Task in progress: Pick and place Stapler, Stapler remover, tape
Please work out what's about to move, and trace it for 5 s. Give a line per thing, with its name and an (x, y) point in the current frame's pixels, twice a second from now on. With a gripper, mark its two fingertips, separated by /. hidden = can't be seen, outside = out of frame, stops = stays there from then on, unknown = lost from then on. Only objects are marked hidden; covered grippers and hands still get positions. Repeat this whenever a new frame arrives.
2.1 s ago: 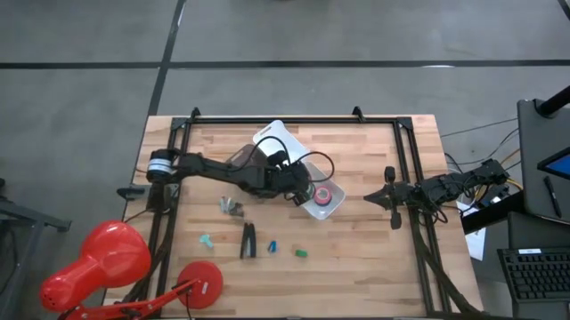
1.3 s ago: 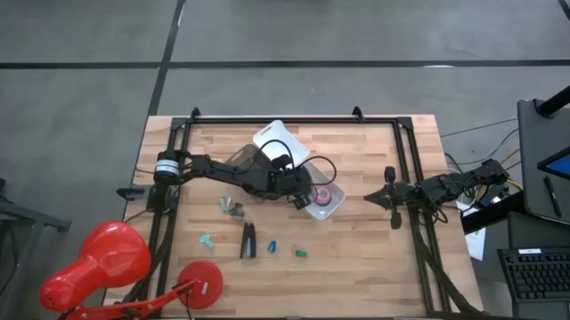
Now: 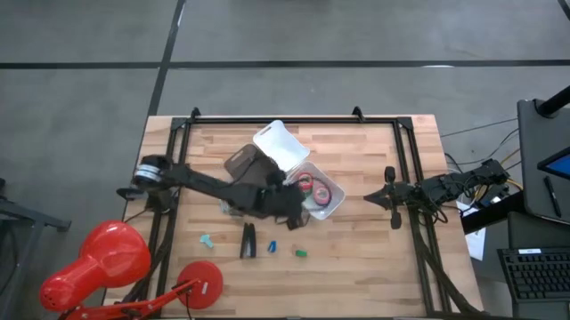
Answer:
robot's left gripper: (298, 188)/(301, 195) (278, 219)/(279, 221) (267, 238)/(268, 240) (294, 241)/(297, 253) (302, 240)/(304, 253) (303, 245)/(305, 258) (303, 247)/(304, 255) (303, 248)/(303, 253) (302, 245)/(303, 250) (284, 214)/(286, 219) (263, 177)/(266, 180)

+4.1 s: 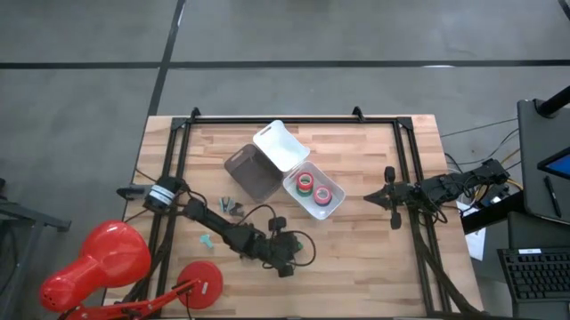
small green stapler: (297, 245) hidden hidden hidden hidden hidden hidden (252, 184) stops
robot's left gripper: (300, 243)/(301, 248) (277, 200)/(280, 205) (260, 175)/(264, 178) (252, 173)/(257, 176) (252, 172)/(258, 176) (265, 180)/(272, 186) (276, 215)/(282, 223) (280, 235)/(286, 243) (273, 237)/(279, 244) (272, 240)/(278, 247) (273, 243)/(279, 250)

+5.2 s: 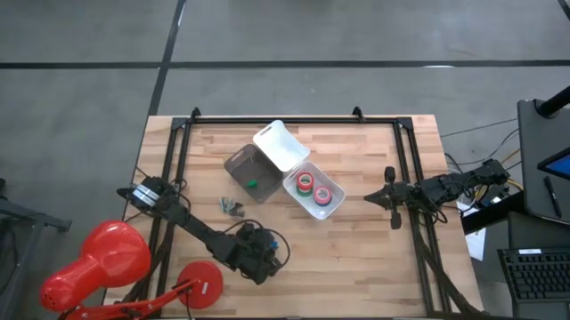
small green stapler: (252, 184) (252, 184) (252, 184) hidden hidden hidden hidden (252, 199) (252, 199) (252, 197) (252, 192)
small blue stapler: (273, 245) (273, 239) (268, 213) hidden hidden hidden hidden (260, 206) (260, 206) (260, 204) (261, 199)
dark gray plastic bin: (254, 173) (254, 173) (254, 173) (254, 173) (254, 173) (254, 175) (253, 181) (253, 187) (253, 189) (253, 187) (255, 180)
robot's left gripper: (274, 243)/(278, 248) (275, 236)/(278, 240) (267, 197)/(270, 200) (259, 175)/(263, 178) (253, 178)/(257, 181) (255, 178)/(261, 182) (260, 181)/(268, 187) (264, 207)/(270, 214) (242, 212)/(250, 219) (235, 201)/(243, 206) (237, 189)/(244, 195)

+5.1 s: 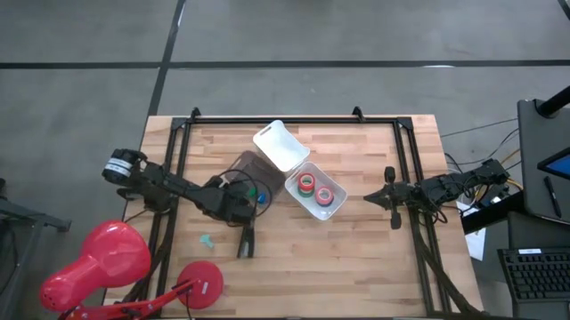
black stapler: (246, 241) (246, 241) (246, 241) (246, 241) (249, 241) (255, 238) (267, 224) (264, 195) (254, 175) (250, 178) (249, 178)
robot's left gripper: (237, 189)/(244, 195) (242, 221)/(250, 227) (237, 240)/(245, 245) (238, 242)/(245, 247) (241, 243)/(243, 244) (250, 241)/(252, 242) (262, 227)/(263, 229) (256, 192)/(258, 193) (246, 170)/(248, 171) (243, 175)/(245, 176) (245, 176)/(247, 177)

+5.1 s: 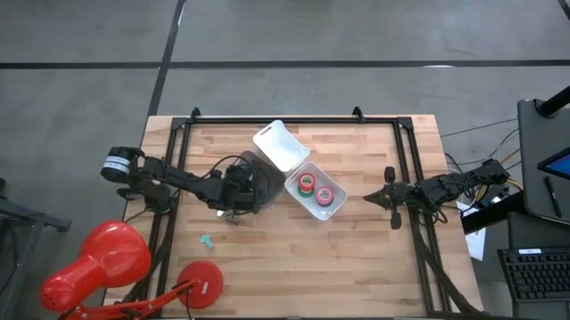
robot's left gripper: (245, 176)/(248, 177) (249, 178)/(255, 181) (246, 220)/(248, 227) (235, 222)/(236, 228) (236, 219)/(236, 225) (235, 220)/(236, 225) (236, 220)/(237, 225) (237, 222)/(237, 222) (248, 220)/(248, 220) (260, 179)/(261, 179) (278, 147)/(278, 147)

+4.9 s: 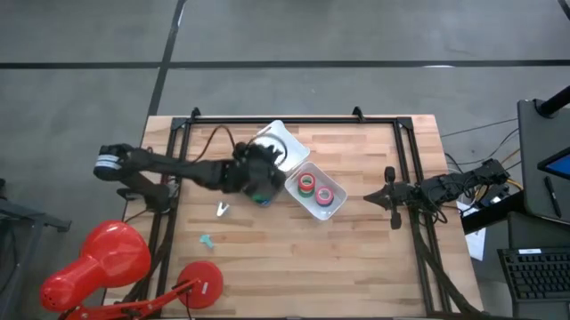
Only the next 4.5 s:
robot's left gripper: (274, 152)/(274, 152) (280, 142)/(280, 142) (281, 146)/(282, 146) (281, 144)/(284, 146) (272, 172)/(275, 175) (231, 184)/(235, 186) (217, 195)/(221, 196) (216, 200)/(223, 203) (217, 202)/(224, 204) (220, 203)/(221, 203)

